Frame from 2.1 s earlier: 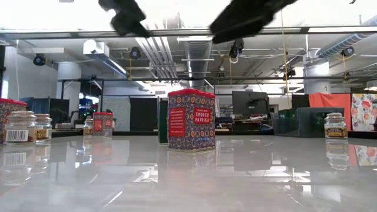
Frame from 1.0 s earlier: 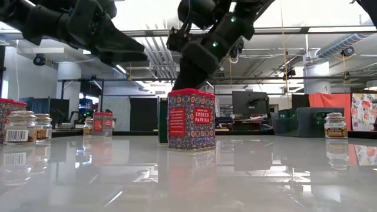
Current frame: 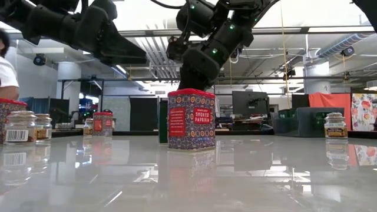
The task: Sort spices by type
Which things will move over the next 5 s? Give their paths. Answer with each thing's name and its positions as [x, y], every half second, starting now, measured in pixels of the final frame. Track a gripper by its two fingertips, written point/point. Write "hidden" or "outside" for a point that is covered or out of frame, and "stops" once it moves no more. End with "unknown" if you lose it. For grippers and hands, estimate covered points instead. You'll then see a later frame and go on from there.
dark green spice bottle: [169, 121] [195, 101] [220, 82] [249, 82] [279, 86] [308, 90] [306, 96] [301, 98] [295, 99] [302, 102] [303, 107]
robot's left gripper: [147, 61]/[146, 56] [146, 61]/[146, 56] [145, 67]/[144, 61] [142, 74]/[140, 67] [145, 65]/[141, 58] [143, 68]/[139, 63] [149, 56]/[145, 51] [154, 43]/[150, 39] stops
robot's right gripper: [170, 110]/[171, 111] [172, 103]/[173, 104] [207, 72]/[209, 72] [278, 62]/[284, 61] [300, 80]/[307, 77] [303, 87]/[310, 84] [301, 90]/[308, 87] [295, 91]/[302, 89] [287, 93]/[294, 90] [295, 96]/[301, 92] [297, 104]/[303, 100]

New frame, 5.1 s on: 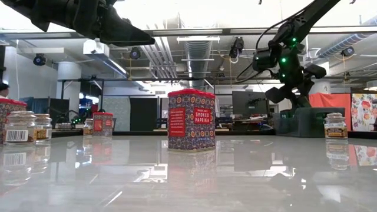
robot's left gripper: [155, 41]/[150, 39] [155, 42]/[150, 39] [155, 42]/[150, 40] [154, 43]/[150, 41] [155, 42]/[150, 40] [154, 44]/[149, 41] [153, 46]/[149, 43] [153, 46]/[149, 43] [154, 46]/[149, 44] [153, 48]/[151, 48] [153, 48]/[151, 48]
robot's right gripper: [297, 104]/[303, 101] [299, 112]/[305, 107] [299, 111]/[307, 106] [299, 111]/[308, 104] [296, 102]/[304, 97] [301, 101]/[301, 101] [313, 105]/[313, 105] [312, 110]/[312, 110] [314, 111]/[314, 111] [316, 96]/[316, 96] [278, 78]/[278, 78]

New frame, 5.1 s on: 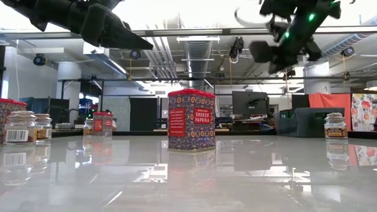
robot's left gripper: [153, 47]/[151, 47] [156, 38]/[152, 32] [146, 29]/[136, 17] [141, 21]/[123, 1] [145, 27]/[132, 12] [152, 18]/[142, 6] [156, 40]/[155, 36] [156, 39]/[160, 41] [191, 34]/[197, 35] [218, 69]/[224, 77] [217, 68]/[223, 77]
robot's right gripper: [270, 74]/[270, 74] [241, 55]/[241, 55] [205, 22]/[202, 30] [198, 53]/[181, 60] [203, 77]/[183, 82] [203, 110]/[182, 108] [198, 108]/[189, 109] [267, 28]/[260, 49] outside outside outside

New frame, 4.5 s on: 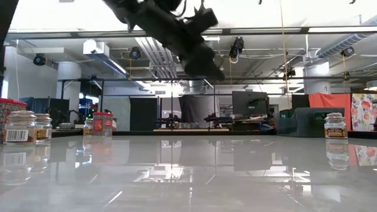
robot's left gripper: [218, 69]/[224, 77] [217, 68]/[223, 77] [217, 68]/[223, 76] [217, 69]/[223, 76] [217, 69]/[223, 76] [219, 70]/[225, 76] [216, 78]/[222, 84] [173, 93]/[175, 101] [107, 94]/[115, 103] [97, 101]/[110, 104] [98, 109]/[111, 111]
robot's right gripper: outside outside outside outside outside outside outside [296, 9]/[301, 38] [267, 36]/[268, 58] [274, 36]/[272, 57] [302, 53]/[291, 66]

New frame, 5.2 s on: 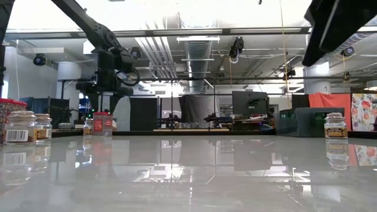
smoked paprika tin with red lid: [103, 124] [103, 124] [102, 124] [114, 117] [132, 110] [173, 105] [181, 109] [180, 116] [179, 120] stops
robot's left gripper: [97, 112]/[110, 114] [98, 114]/[111, 115] [95, 121]/[109, 123] [100, 119]/[110, 121] [128, 106]/[136, 107] [171, 104]/[174, 102] [184, 118]/[187, 116] [183, 117]/[185, 118] [182, 110]/[181, 111] [173, 77]/[168, 72] [163, 46]/[153, 25]
robot's right gripper: [323, 52]/[307, 65] [328, 49]/[314, 65] [328, 48]/[313, 65] [329, 49]/[312, 64] [336, 44]/[312, 58] [364, 13]/[321, 37] [368, 15]/[323, 38] [353, 15]/[313, 37] [301, 24]/[282, 42] [247, 29]/[245, 40] [209, 37]/[215, 50]

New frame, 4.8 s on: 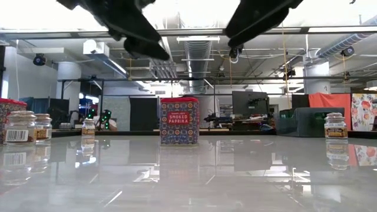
smoked paprika tin with red lid: [180, 121] [180, 121] [180, 121] [180, 121] [179, 121] [197, 107] [332, 30] hidden hidden hidden hidden
robot's left gripper: [168, 57]/[159, 42] [154, 43]/[142, 22] [150, 45]/[138, 25] [151, 45]/[139, 25] [150, 46]/[138, 26] [150, 46]/[138, 27] [150, 34]/[140, 17] [155, 20]/[146, 6] [156, 24]/[147, 9] stops
robot's right gripper: [227, 37]/[230, 47] [189, 59]/[199, 69] [166, 81]/[175, 84] [173, 102]/[180, 103] [175, 117]/[181, 117] [187, 108]/[191, 109] outside/[321, 24] outside stops

